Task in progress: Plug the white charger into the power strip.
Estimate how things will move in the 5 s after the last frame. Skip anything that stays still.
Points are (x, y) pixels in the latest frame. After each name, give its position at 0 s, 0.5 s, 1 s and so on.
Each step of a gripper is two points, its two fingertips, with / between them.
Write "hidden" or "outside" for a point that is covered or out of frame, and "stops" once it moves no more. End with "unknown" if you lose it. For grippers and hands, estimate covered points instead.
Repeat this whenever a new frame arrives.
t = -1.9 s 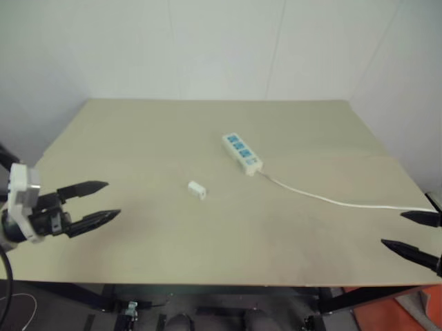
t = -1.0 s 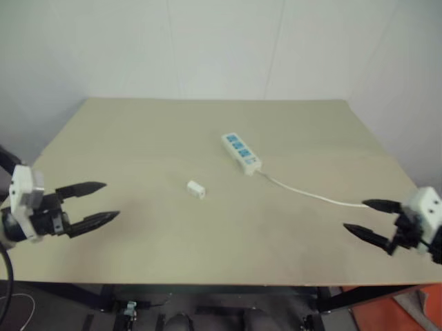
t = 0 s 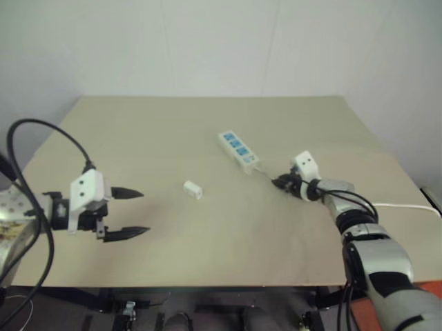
white power strip with blue sockets: (242, 154) (241, 154) (259, 185) (262, 184) (262, 184) (260, 184) (258, 183) (256, 182) (258, 182) stops
left gripper: (144, 195)/(150, 228) (144, 189)/(150, 221) (155, 181)/(157, 213) (155, 183)/(156, 214) (156, 188)/(157, 219) (173, 170)/(170, 201) (189, 153)/(183, 184) (209, 166)/(196, 189) (209, 178)/(196, 197) (208, 185)/(198, 199) (207, 189)/(199, 198)
right gripper: (278, 177)/(271, 181) (277, 183)/(274, 185) (299, 216)/(294, 221) (286, 194)/(265, 207) (280, 191)/(260, 200) (279, 192)/(259, 200) (278, 193)/(258, 201) (277, 192)/(257, 200) (278, 192)/(257, 200) stops

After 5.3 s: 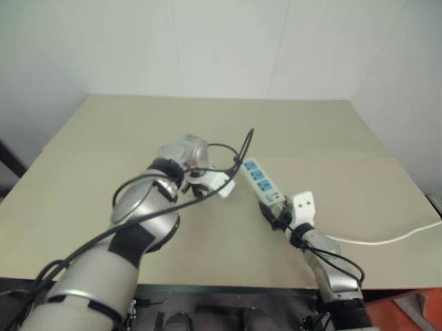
white charger: (199, 191) (216, 169) (210, 173) (203, 195) (206, 205) (208, 208) (209, 211) (209, 213) stops
white power strip with blue sockets: (262, 183) (259, 185) (228, 209) (201, 226) (196, 226) (197, 225) stops
left gripper: (206, 192)/(200, 197) (223, 168)/(217, 177) (219, 165)/(216, 176) (213, 184)/(212, 195) (215, 195)/(215, 205) (217, 198)/(216, 207) (218, 201)/(217, 209) (218, 203)/(217, 212) (218, 205)/(217, 214) stops
right gripper: (280, 195)/(259, 201) (280, 196)/(259, 204) (255, 207)/(243, 226) (230, 213)/(225, 239) (225, 212)/(221, 238) stops

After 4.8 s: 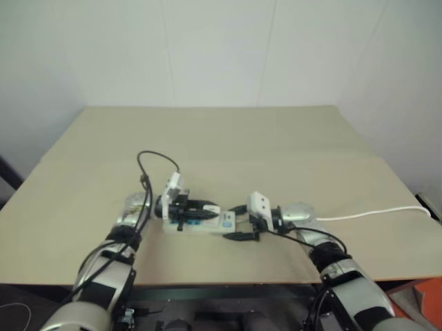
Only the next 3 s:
white charger: (211, 215) (211, 217) (211, 219) (211, 221) (215, 217) (219, 213) (222, 210)
white power strip with blue sockets: (199, 223) (200, 223) (200, 224) (202, 225) (205, 221) (208, 218) (210, 215)
left gripper: (219, 206)/(219, 215) (213, 208)/(214, 221) (208, 211)/(210, 226) (205, 210)/(204, 231) (180, 212)/(180, 235) (154, 213)/(156, 240) (136, 212)/(139, 242)
right gripper: (227, 210)/(222, 235) (227, 212)/(222, 237) (228, 214)/(223, 238) (229, 215)/(223, 239) (265, 215)/(259, 241) (300, 214)/(294, 243) (331, 214)/(326, 245)

